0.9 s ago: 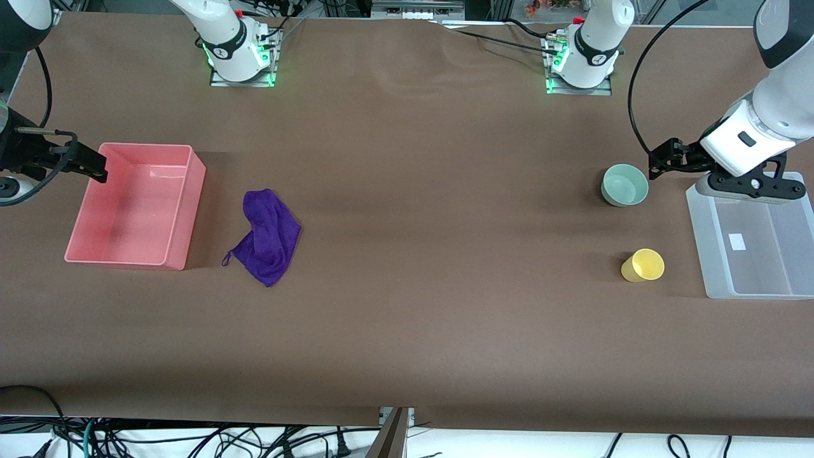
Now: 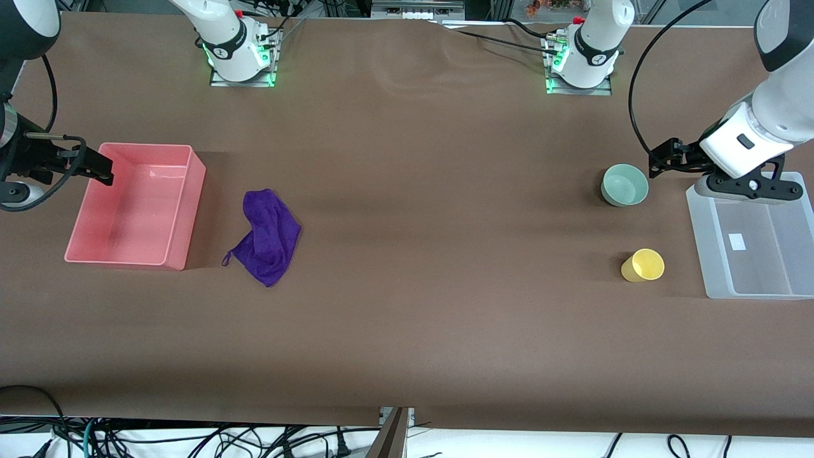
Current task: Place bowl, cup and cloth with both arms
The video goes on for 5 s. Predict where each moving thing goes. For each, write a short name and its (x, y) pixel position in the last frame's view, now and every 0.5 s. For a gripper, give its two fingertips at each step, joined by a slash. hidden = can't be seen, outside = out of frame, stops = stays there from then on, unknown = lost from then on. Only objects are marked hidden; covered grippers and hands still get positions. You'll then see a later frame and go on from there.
pale green bowl: (625, 186) (624, 186) (623, 186) (621, 186) (618, 187) (639, 190) (724, 205) (751, 220) (744, 232) stops
purple cloth: (266, 238) (266, 238) (266, 238) (266, 238) (266, 238) (266, 238) (266, 241) (261, 246) (157, 218) (126, 208) (143, 205)
robot's left gripper: (652, 173)/(701, 179) (668, 169)/(710, 180) (649, 184)/(679, 206) (627, 193)/(650, 213) (630, 200)/(636, 207) (652, 206)/(653, 207) (745, 218)/(746, 219) (775, 235)/(776, 236) (769, 242)/(782, 254) (739, 238)/(776, 262) (659, 270)/(688, 282)
robot's right gripper: (52, 179)/(108, 180) (56, 180)/(111, 181) (104, 203)/(151, 203) (178, 229)/(215, 227) (224, 239)/(258, 239) (244, 240)/(277, 239) (263, 244)/(282, 243) (263, 246)/(267, 246) (160, 218)/(165, 217) (97, 197)/(101, 196) (134, 203)/(146, 200)

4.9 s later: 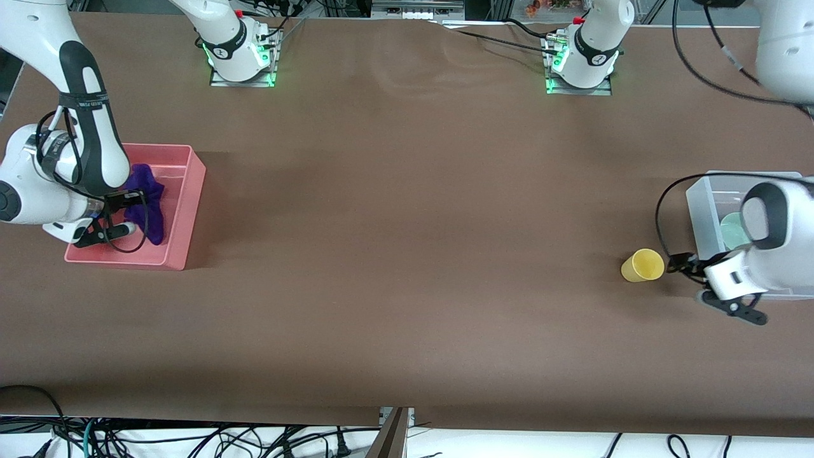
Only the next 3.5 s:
yellow cup: (644, 266) (644, 266) (692, 247) (723, 242) (748, 239) (748, 240) hidden (748, 240)
robot's left gripper: (667, 269)/(701, 282) (649, 268)/(656, 271) (707, 250)/(708, 250) (806, 226)/(807, 226) (767, 240)/(778, 246) (744, 224)/(784, 247) (674, 211)/(717, 229) (673, 201)/(722, 212)
robot's right gripper: (136, 202)/(145, 200) (85, 200)/(123, 186) (77, 180)/(131, 166) (57, 162)/(114, 149) (61, 163)/(117, 154) stops

